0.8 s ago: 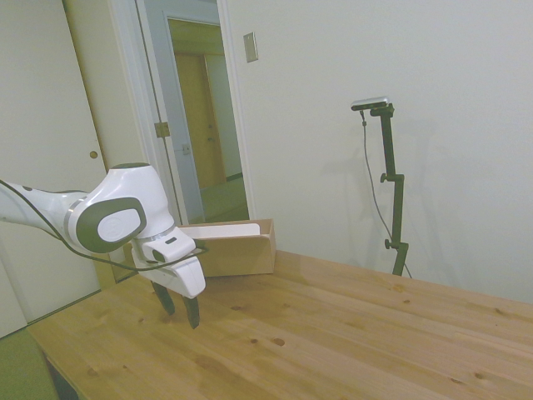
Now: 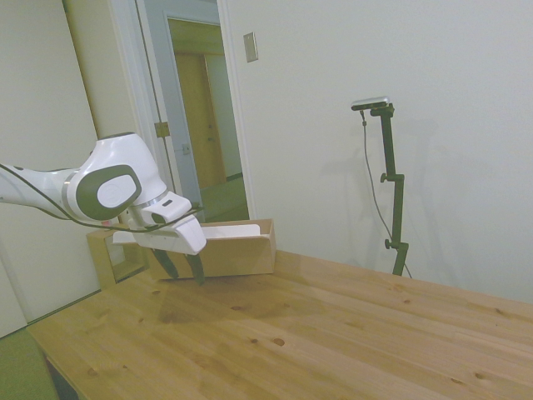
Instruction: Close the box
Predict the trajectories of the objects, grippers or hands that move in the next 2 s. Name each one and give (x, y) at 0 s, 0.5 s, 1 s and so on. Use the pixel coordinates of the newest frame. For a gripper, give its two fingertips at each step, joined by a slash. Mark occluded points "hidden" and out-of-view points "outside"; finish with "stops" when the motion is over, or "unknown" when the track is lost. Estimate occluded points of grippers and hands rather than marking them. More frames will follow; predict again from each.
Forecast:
brown cardboard box with hinged lid: (206, 248) (204, 242) (203, 235) (207, 230) (210, 239)
gripper: (201, 282)/(177, 276) (216, 247)/(192, 247) (227, 202)/(203, 206) (236, 186)/(214, 191) (241, 198)/(219, 203)

